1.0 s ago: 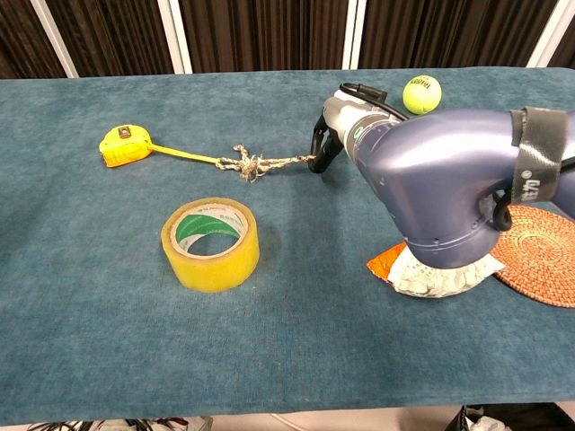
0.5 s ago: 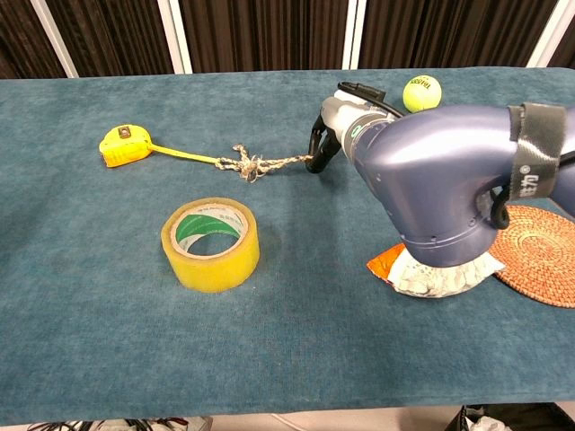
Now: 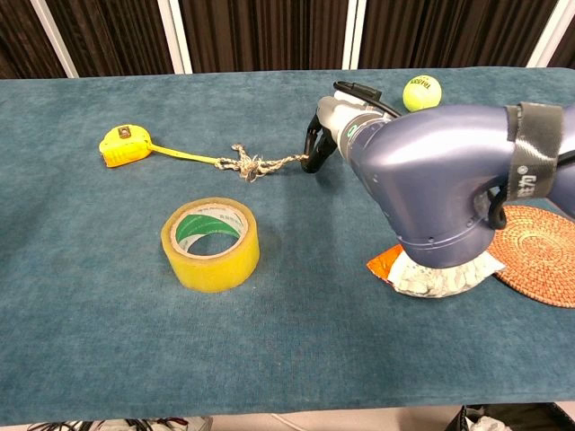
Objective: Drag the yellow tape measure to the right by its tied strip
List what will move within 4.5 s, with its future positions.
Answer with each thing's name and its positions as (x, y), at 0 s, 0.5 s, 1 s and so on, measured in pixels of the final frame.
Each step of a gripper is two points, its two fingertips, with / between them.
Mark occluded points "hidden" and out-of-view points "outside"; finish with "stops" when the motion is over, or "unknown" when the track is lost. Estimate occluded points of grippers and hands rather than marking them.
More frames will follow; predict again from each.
yellow tape measure: (126, 146) (141, 148) (189, 151) (289, 155) (413, 157) (479, 158) stops
knotted beige rope: (254, 163) (275, 153) (332, 141) (441, 123) (555, 111) hidden (541, 106) (481, 133) stops
black robot gripper: (305, 158)/(308, 168) (334, 147)/(337, 157) (395, 130)/(399, 140) (508, 101)/(513, 111) outside outside (536, 70)/(543, 80) (477, 32)/(488, 106) outside outside

